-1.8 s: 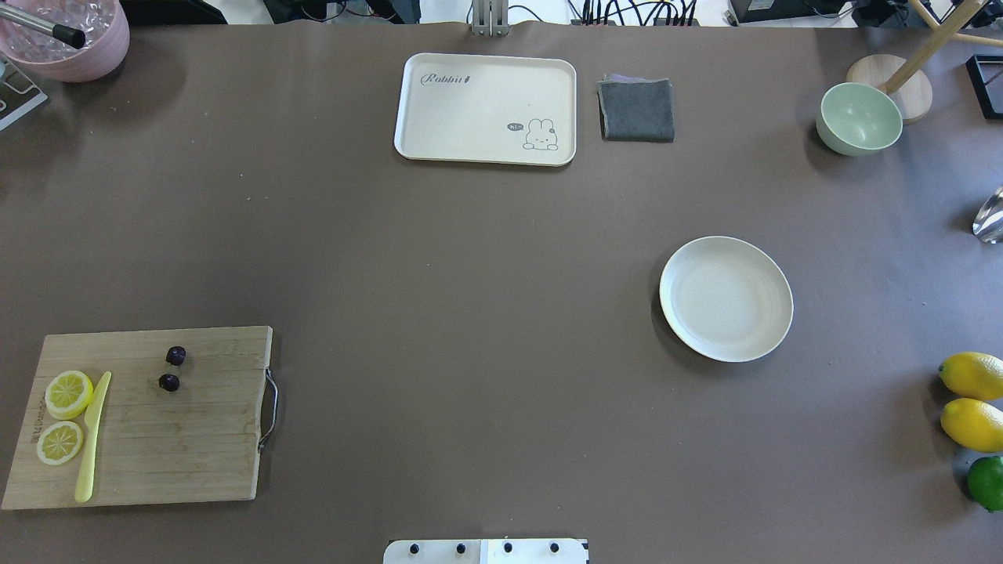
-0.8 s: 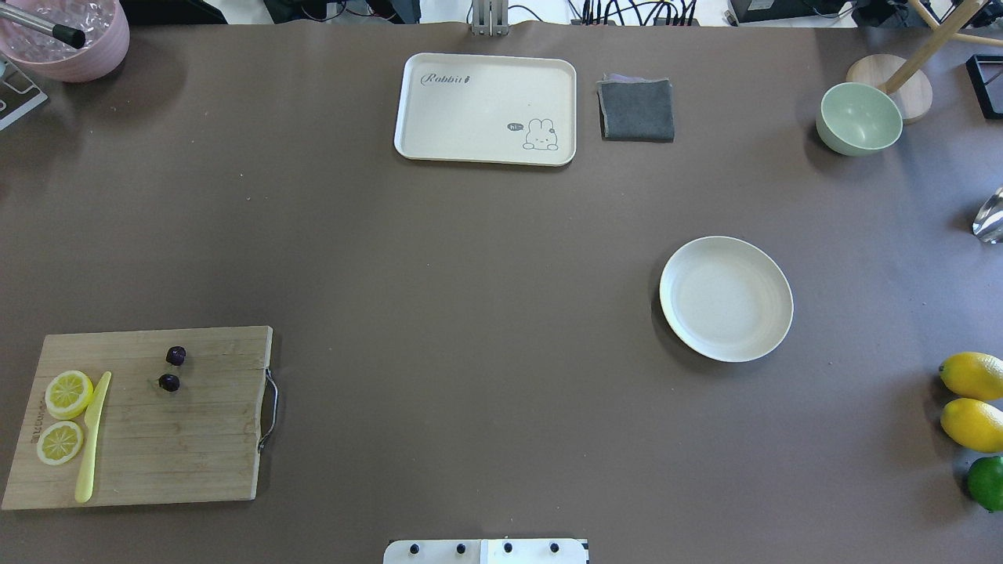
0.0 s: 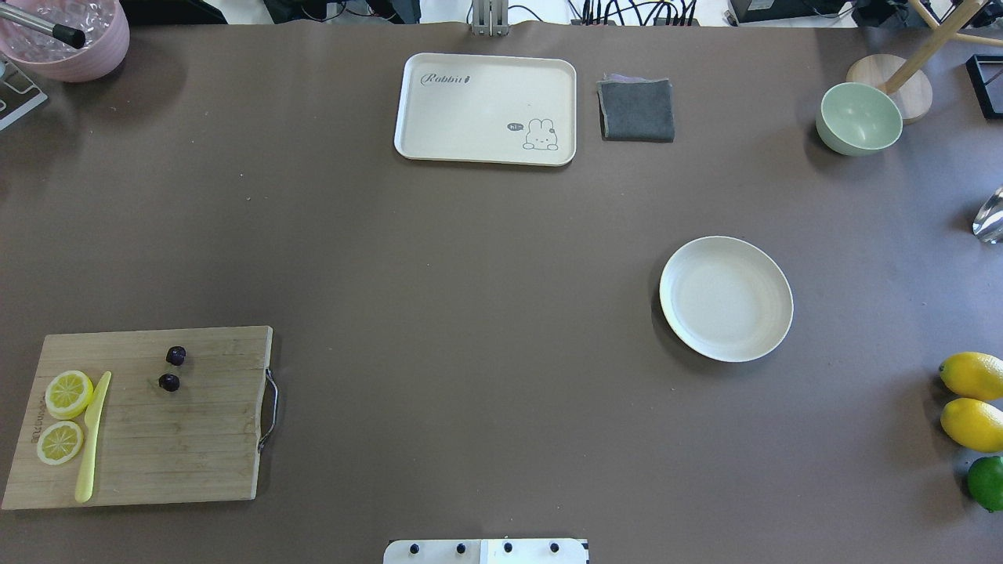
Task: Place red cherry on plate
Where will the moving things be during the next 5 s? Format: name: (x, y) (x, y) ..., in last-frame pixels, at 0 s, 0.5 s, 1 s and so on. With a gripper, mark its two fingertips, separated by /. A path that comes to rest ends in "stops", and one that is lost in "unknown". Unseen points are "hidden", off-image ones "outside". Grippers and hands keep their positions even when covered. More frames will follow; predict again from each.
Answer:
round cream plate: (726, 299) (726, 299) (726, 299) (726, 299) (726, 299) (726, 299) (726, 299) (715, 297) (701, 293) (596, 311) (492, 337)
robot's left gripper: outside outside outside outside outside outside outside outside outside outside/(25, 240) (50, 285)/(110, 287)
robot's right gripper: outside outside outside outside (963, 255)/outside (811, 265)/(857, 254) (757, 280)/(801, 270) (762, 287)/(791, 281) (758, 282)/(761, 281) (664, 283)/(667, 284) (555, 336)/(558, 336)

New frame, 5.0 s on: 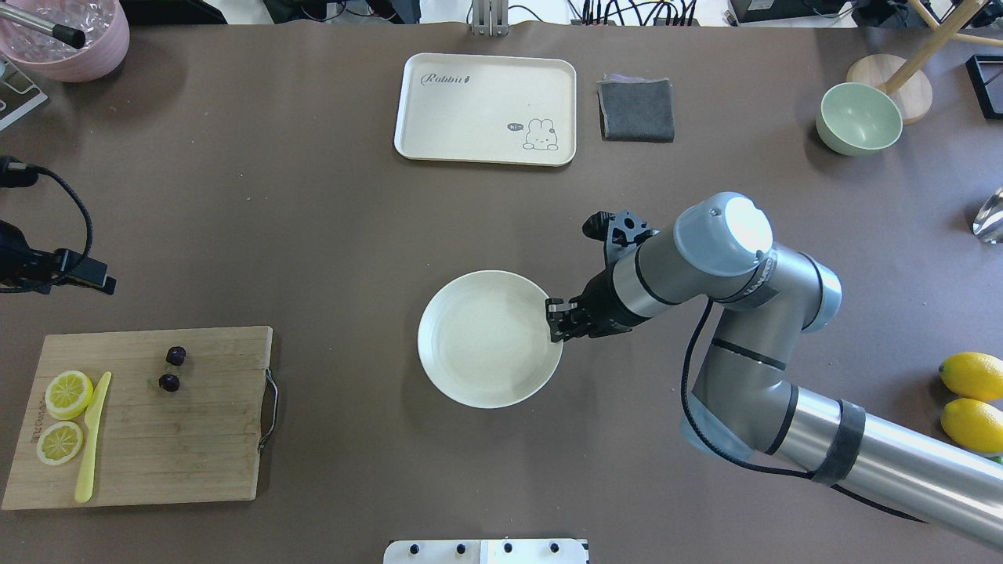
round cream plate: (491, 338) (480, 354) (469, 369) stops
pair of dark red cherries: (171, 368) (171, 368) (171, 368) (172, 368) hidden hidden (440, 351) (451, 353) (465, 355) (475, 357) (475, 357)
robot's left gripper: (52, 287)/(112, 289) (114, 337)/(172, 340) (143, 372)/(198, 378) (158, 380)/(189, 384) (175, 374)/(187, 375) (266, 349)/(277, 350) (409, 352)/(418, 352) (452, 349)/(467, 348) (371, 315)/(434, 312) (210, 209)/(275, 221) outside/(60, 180)
robot's right gripper: (553, 337)/(556, 338) (530, 364)/(533, 365) (521, 358)/(539, 361) (505, 350)/(558, 358) (506, 343)/(560, 352) (550, 301)/(603, 313) (584, 274)/(635, 286) (597, 263)/(648, 275) (611, 253)/(662, 265) (715, 218)/(767, 221) (891, 190)/(944, 180)

